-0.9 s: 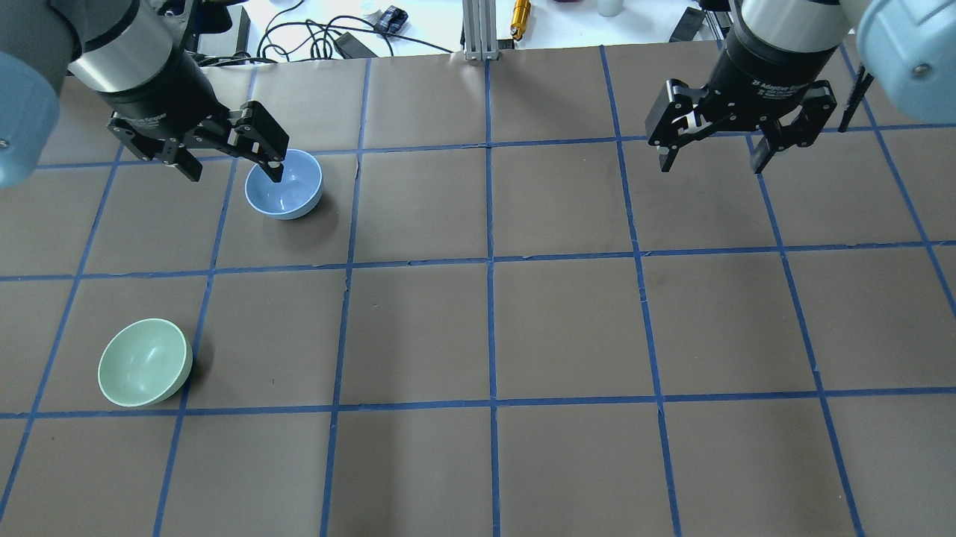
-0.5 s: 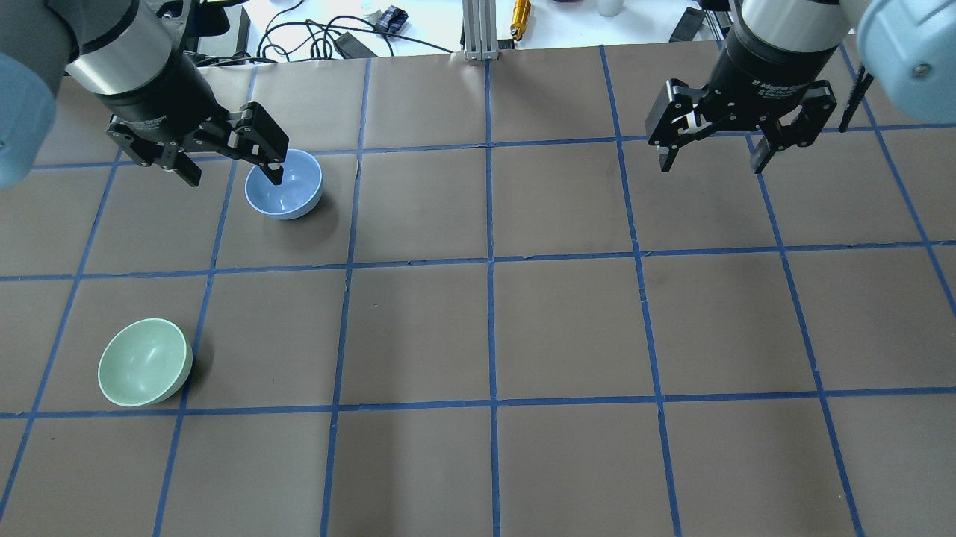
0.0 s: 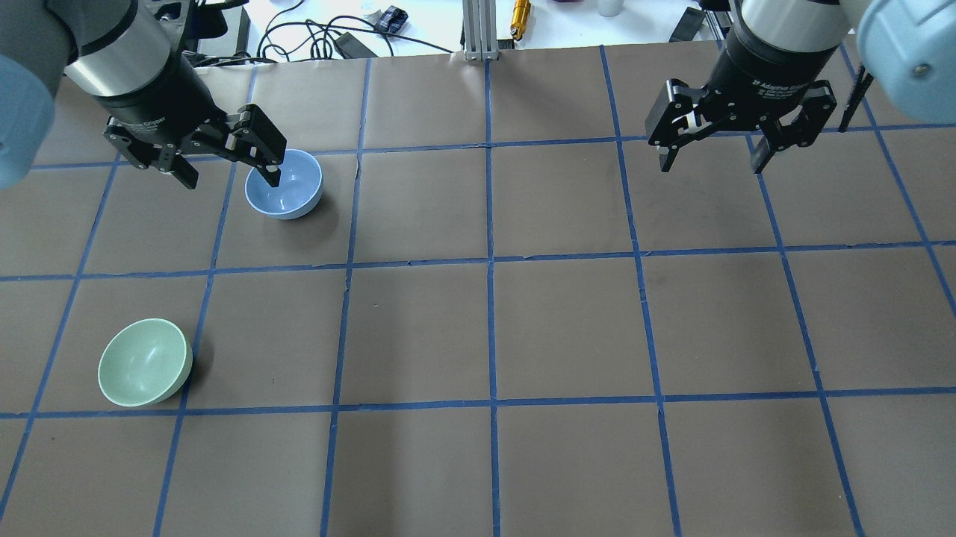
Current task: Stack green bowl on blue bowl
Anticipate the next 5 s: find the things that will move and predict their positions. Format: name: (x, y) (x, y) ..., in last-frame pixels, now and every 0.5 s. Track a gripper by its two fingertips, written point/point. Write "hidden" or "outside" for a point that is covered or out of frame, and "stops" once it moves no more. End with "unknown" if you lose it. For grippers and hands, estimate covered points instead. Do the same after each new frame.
green bowl: (145, 362) (145, 362) (145, 362) (145, 362) (145, 362) (145, 362) (145, 364) (140, 339) (172, 263) (215, 172) (252, 151)
robot's left gripper: (201, 184)/(276, 182) (187, 194)/(262, 191) (120, 244)/(185, 239) (80, 307)/(133, 305) (77, 348)/(126, 352) (93, 360)/(137, 365) (113, 363)/(117, 364) (105, 335)/(107, 335) (129, 249)/(132, 249) (172, 175)/(174, 174) (225, 159)/(227, 159)

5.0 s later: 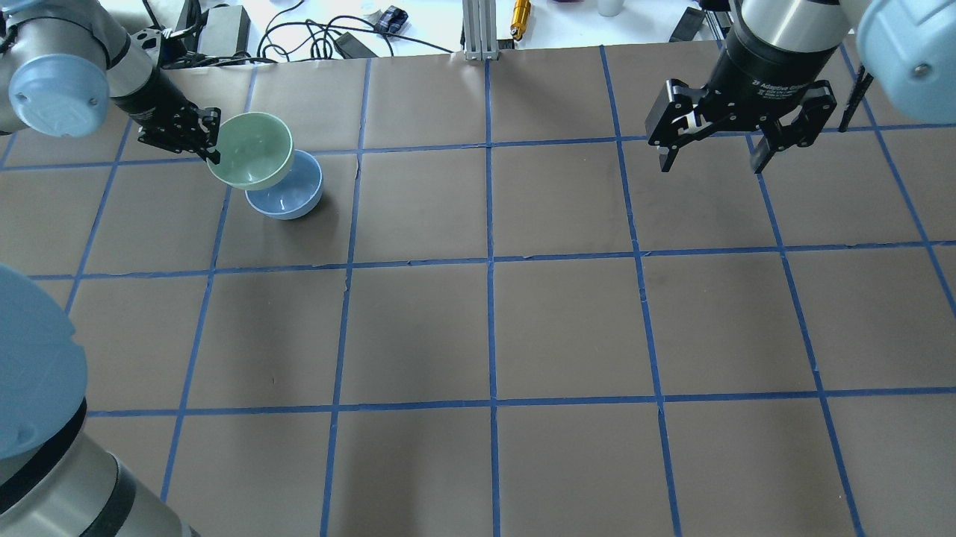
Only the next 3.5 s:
green bowl: (251, 151) (273, 155) (275, 160) (278, 174) stops
robot's left gripper: (223, 159)/(225, 159) (240, 162)/(242, 161) (241, 171)/(243, 171) (238, 172)/(248, 171) (232, 149)/(264, 146) (260, 132)/(303, 131) (234, 156)/(305, 153) (220, 162)/(296, 160)

